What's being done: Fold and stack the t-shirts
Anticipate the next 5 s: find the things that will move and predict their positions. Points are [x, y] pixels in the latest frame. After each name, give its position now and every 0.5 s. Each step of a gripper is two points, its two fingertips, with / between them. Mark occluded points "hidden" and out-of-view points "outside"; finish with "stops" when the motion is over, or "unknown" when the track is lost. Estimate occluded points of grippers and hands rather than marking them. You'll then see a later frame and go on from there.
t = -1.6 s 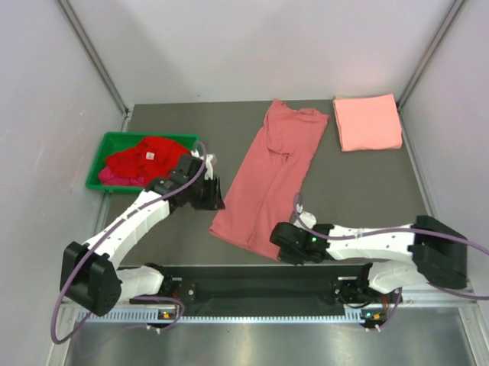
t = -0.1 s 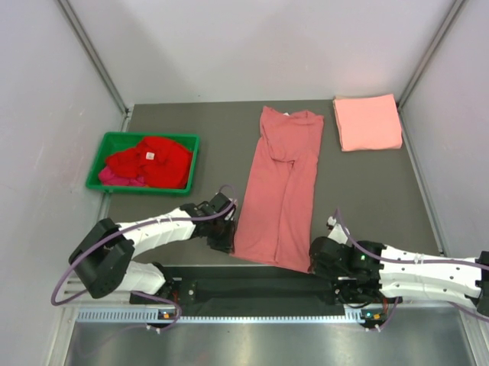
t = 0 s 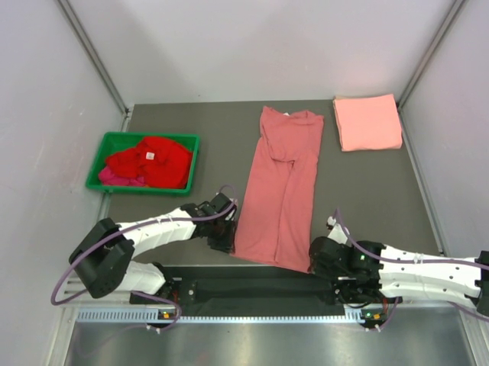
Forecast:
dusty rose t-shirt: [280, 191] [281, 192] [281, 194] [283, 193] [283, 192] [284, 184] [284, 175] [285, 165] [285, 163] stops
robot's left gripper: [229, 251]/[234, 252] [232, 252]/[232, 252] [235, 257]/[235, 257] [237, 262]/[237, 262] [241, 252]/[241, 252] [246, 212]/[246, 212] [256, 178]/[256, 178] [255, 162]/[255, 162] [255, 159]/[255, 159] [255, 154]/[255, 154] [255, 151]/[255, 151]
robot's right gripper: [309, 269]/[309, 269] [311, 269]/[311, 269] [315, 270]/[315, 270] [317, 271]/[317, 271] [317, 266]/[317, 266] [321, 232]/[321, 232] [317, 191]/[317, 191] [319, 173]/[319, 173] [319, 165]/[319, 165] [319, 163]/[319, 163] [318, 159]/[318, 159]

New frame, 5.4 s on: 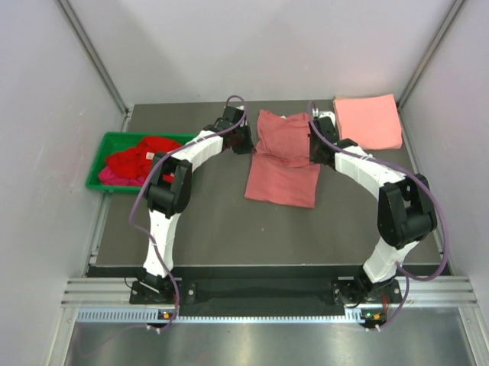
dusty rose t-shirt: [284, 159] [284, 159] [284, 159] [284, 159] [284, 159] [284, 159] [284, 159] [284, 160] [286, 162] [288, 171] [290, 174]
robot's left gripper: [255, 151]/[255, 151] [252, 151]/[255, 150] [253, 152]/[255, 152] [257, 156]/[259, 156] [257, 145]/[260, 145] [249, 139]/[253, 139] [255, 177]/[261, 177] [244, 188]/[251, 188] [249, 197]/[249, 197] [254, 216]/[255, 216] [254, 207]/[259, 207]
robot's right gripper: [318, 156]/[318, 156] [318, 154]/[319, 154] [310, 149]/[310, 149] [308, 165]/[308, 165] [314, 156]/[314, 156] [317, 152]/[317, 152] [310, 185]/[315, 186] [309, 199]/[315, 199] [314, 205]/[314, 205] [326, 219]/[326, 219] [332, 218]/[336, 220]

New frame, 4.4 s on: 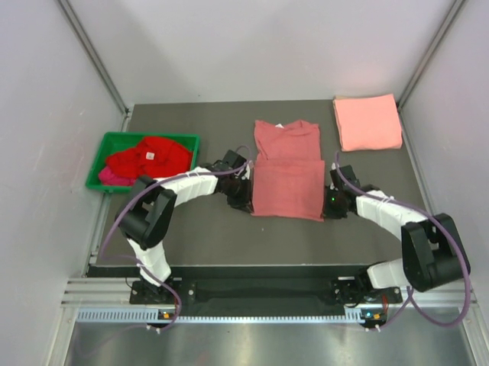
robot's left gripper: [252, 212]/[253, 211] [250, 219]/[255, 219] [268, 172]/[272, 172] [258, 158]/[263, 157] [254, 142]/[261, 141] [258, 133]/[261, 132] [264, 128]/[264, 128] [261, 127]/[264, 126] [237, 125]/[243, 123] [247, 209]/[256, 208] [248, 220]/[257, 219]
robot's right gripper: [323, 216]/[323, 216] [331, 226]/[336, 228] [319, 180]/[320, 181] [313, 174]/[315, 174] [289, 179]/[290, 180] [265, 206]/[265, 206] [259, 213]/[259, 213] [257, 212]/[257, 212] [279, 198]/[288, 199] [324, 222]/[333, 227] [324, 225]/[332, 229]

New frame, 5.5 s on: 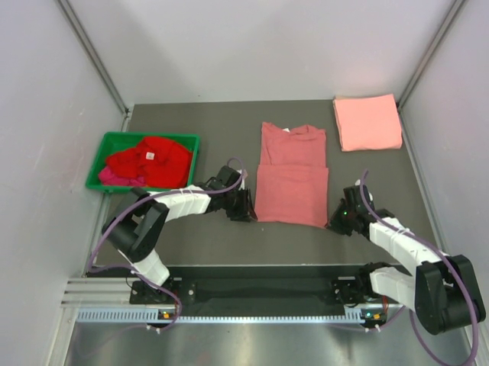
dusty rose t-shirt: [292, 175] [292, 175] [293, 175] [293, 181] [294, 182] [294, 169] [290, 160] [286, 155] stops
robot's left gripper: [251, 220]/[257, 219] [254, 221]/[259, 220] [256, 220]/[256, 220] [259, 225]/[259, 225] [258, 223]/[258, 223] [257, 166]/[257, 166] [257, 133]/[257, 133] [254, 131]/[257, 130] [253, 135]/[257, 134] [254, 144]/[257, 144] [260, 158]/[263, 158]
robot's right gripper: [327, 225]/[327, 225] [327, 224]/[327, 224] [332, 224]/[332, 224] [337, 227]/[337, 227] [344, 216]/[344, 216] [336, 162]/[336, 162] [327, 129]/[327, 129] [317, 128]/[318, 129] [319, 134]/[325, 137] [319, 166]/[323, 168] [321, 173]/[321, 173]

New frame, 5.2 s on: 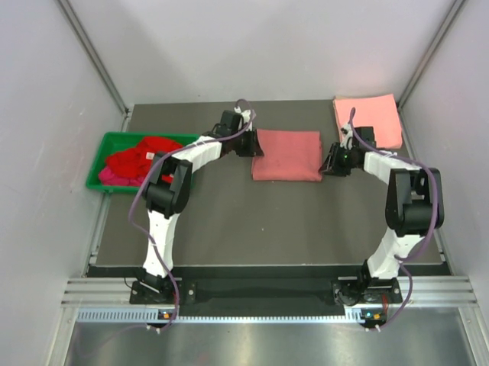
robot's left gripper: [261, 155]/[264, 155] [272, 158]/[275, 158] [268, 169]/[271, 170] [267, 155]/[271, 155] [264, 157]/[267, 157] [255, 159]/[257, 158] [264, 155]/[266, 154] [265, 174]/[266, 174] [263, 172]/[265, 172] [259, 171]/[261, 171] [249, 157]/[262, 159]
robot's right gripper: [320, 171]/[325, 173] [315, 165]/[321, 167] [322, 178]/[322, 178] [322, 166]/[329, 168] [320, 155]/[325, 157] [322, 155]/[325, 156] [330, 154]/[330, 154] [313, 174]/[313, 174] [296, 167]/[296, 167] [299, 176]/[299, 176] [315, 148]/[327, 150]

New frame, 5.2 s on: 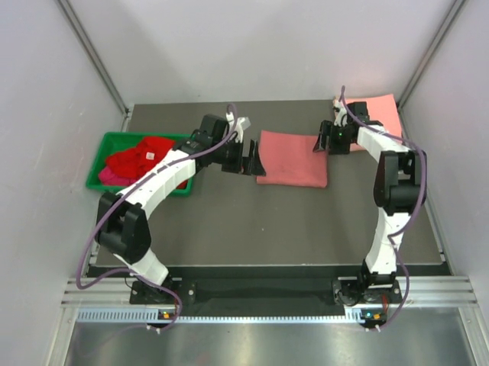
dusty rose t-shirt: [292, 159] [292, 159] [292, 159] [309, 151] [340, 135] [357, 126] [363, 128] [364, 130] [361, 128] [359, 124] [358, 120]
robot's left gripper: [247, 171]/[265, 174] [246, 176]/[264, 178] [244, 175]/[263, 177] [244, 175]/[263, 177] [244, 176]/[263, 178] [245, 178]/[263, 179] [245, 179]/[263, 180] stops
robot's right gripper: [314, 151]/[328, 153] [315, 151]/[326, 152] [317, 152]/[317, 152] [332, 137]/[332, 137] [355, 117]/[355, 117] [378, 97]/[378, 97] [389, 109]/[389, 109] [390, 116]/[390, 116] [383, 120]/[383, 120] [373, 105]/[373, 105] [371, 92]/[371, 92]

